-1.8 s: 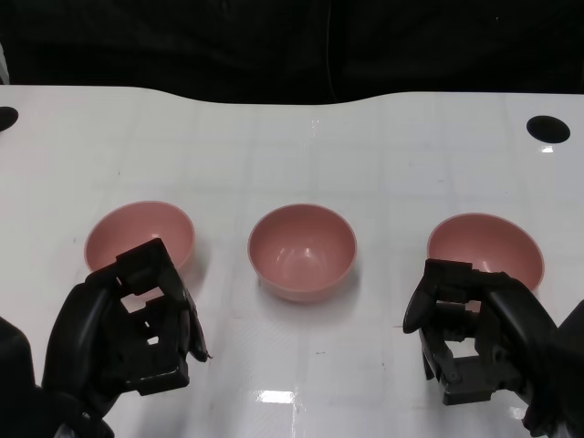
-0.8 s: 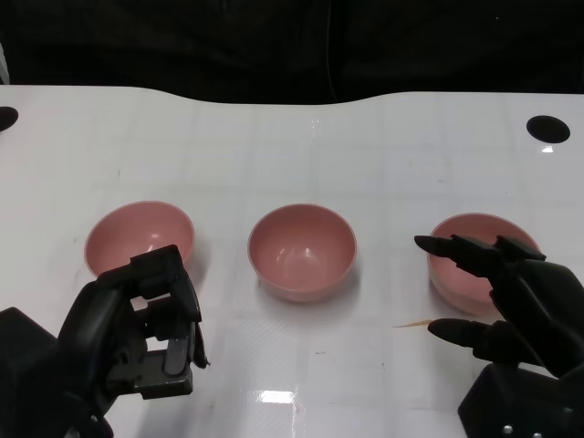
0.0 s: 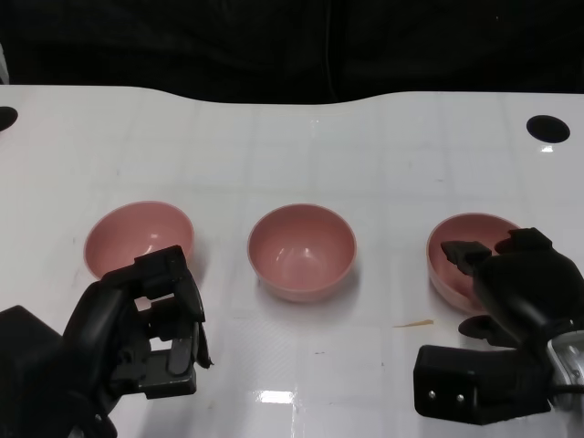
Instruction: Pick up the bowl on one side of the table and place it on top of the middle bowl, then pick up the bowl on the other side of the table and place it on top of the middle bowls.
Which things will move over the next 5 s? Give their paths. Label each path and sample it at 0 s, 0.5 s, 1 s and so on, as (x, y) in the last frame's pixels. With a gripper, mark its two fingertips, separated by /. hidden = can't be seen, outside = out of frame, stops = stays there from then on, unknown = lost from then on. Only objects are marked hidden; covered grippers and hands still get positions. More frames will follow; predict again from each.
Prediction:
pink bowl: (485, 264) (461, 242) (447, 209) (381, 172) (316, 170) (289, 193) (282, 219) (301, 252) (298, 239) stops
left gripper: (197, 320)/(209, 368) (197, 320)/(210, 367) (197, 320)/(210, 368) (198, 322)/(210, 369) (202, 323)/(214, 370) (205, 323)/(216, 370) stops
right gripper: (459, 328)/(443, 249) (436, 295)/(428, 258) (420, 264)/(418, 238) (360, 238)/(357, 212) (305, 240)/(299, 214) (286, 262)/(276, 236) (283, 284)/(270, 259) (301, 317)/(291, 294) (294, 314)/(268, 266) (284, 312)/(253, 240) (276, 295)/(244, 195)

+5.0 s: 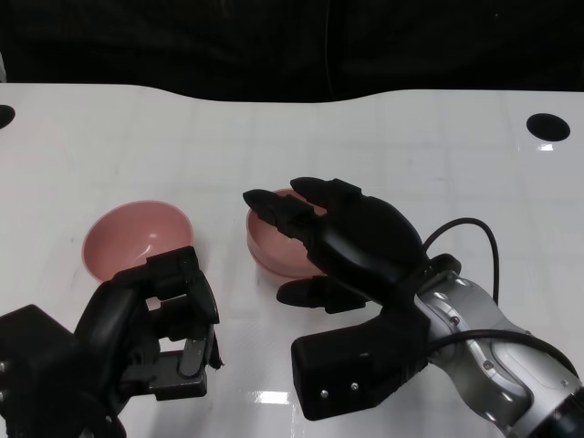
pink bowl: (140, 250) (140, 250) (140, 250) (140, 250) (140, 250) (139, 250) (137, 248) (136, 233) (156, 169) (237, 151) (347, 243)
left gripper: (209, 322)/(219, 369) (213, 320)/(222, 342) (216, 318)/(224, 315) (221, 314)/(225, 248) (191, 312)/(184, 198) (167, 305)/(172, 212) (164, 303)/(172, 241) (163, 289)/(174, 252) (185, 234)/(195, 198) (240, 212)/(248, 181) (283, 240)/(304, 224)
right gripper: (276, 295)/(244, 195) (332, 318)/(299, 260) (388, 342)/(355, 324) (430, 344)/(405, 357) (447, 341)/(432, 357) (450, 348)/(434, 365) (444, 351)/(429, 367) (439, 354)/(424, 369) (437, 353)/(422, 369) (435, 356)/(421, 372) (435, 359)/(421, 374)

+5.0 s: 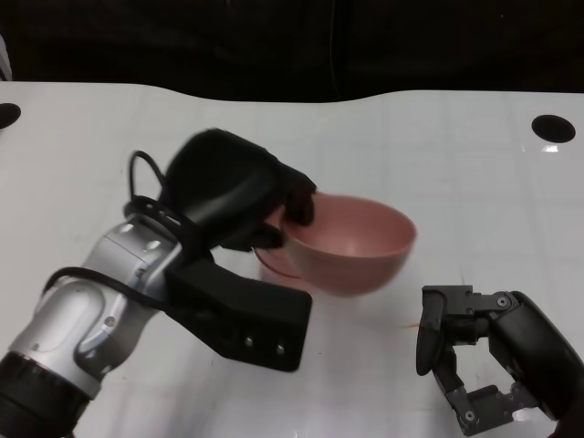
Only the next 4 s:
pink bowl: (300, 235) (307, 236) (308, 235) (308, 232) stops
pink bowl: (347, 243) (313, 252) (309, 243) (308, 233) (313, 229) stops
left gripper: (283, 240)/(304, 224) (277, 286)/(297, 271) (267, 280)/(288, 264) (262, 290)/(294, 234) (258, 305)/(293, 215) (247, 323)/(277, 215) (235, 340)/(260, 215) (205, 328)/(236, 283) (187, 320)/(222, 323)
right gripper: (435, 359)/(421, 374) (435, 360)/(421, 377) (435, 360)/(421, 378) (435, 362)/(421, 379) (434, 364)/(420, 381) (431, 367)/(417, 382) (429, 370)/(413, 384) (431, 364)/(416, 380) (432, 360)/(417, 377)

